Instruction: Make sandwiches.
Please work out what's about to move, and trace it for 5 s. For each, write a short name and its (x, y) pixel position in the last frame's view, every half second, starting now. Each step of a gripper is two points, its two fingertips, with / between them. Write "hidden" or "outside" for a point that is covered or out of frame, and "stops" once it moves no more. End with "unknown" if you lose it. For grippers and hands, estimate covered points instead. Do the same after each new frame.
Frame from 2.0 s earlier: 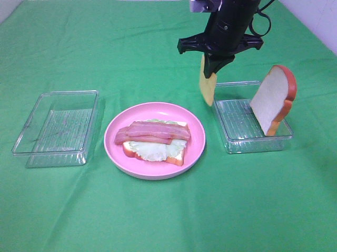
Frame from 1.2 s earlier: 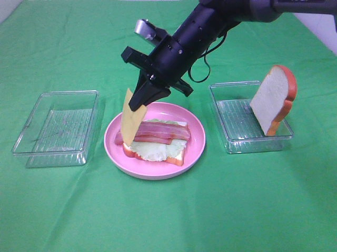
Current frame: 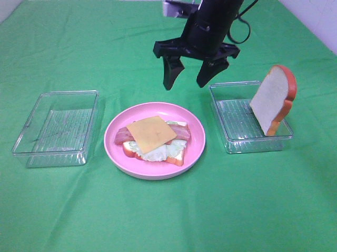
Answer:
white bread slice: (273, 100) (273, 100) (273, 100) (272, 100) (269, 91) (243, 83) (188, 90) (151, 103) (136, 113) (137, 118) (144, 125)
black robot gripper: (168, 90)/(201, 87) (218, 75)/(253, 74) (267, 61)/(304, 62) (272, 78)/(297, 76) (270, 78)/(286, 74) (249, 70)/(262, 66) (196, 77)/(209, 76) (162, 90)/(175, 93) (148, 102)/(162, 107) (148, 107)/(162, 113) (161, 107)/(187, 117)

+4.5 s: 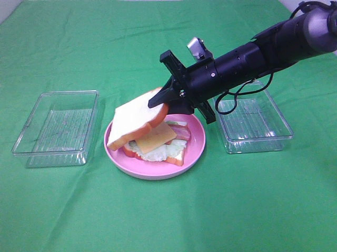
white bread slice: (137, 118) (144, 126) (148, 131) stops
black robot gripper: (148, 107)/(162, 113) (162, 107)/(189, 117) (198, 103)/(234, 106) (270, 103)/(318, 96) outside outside outside outside outside outside outside

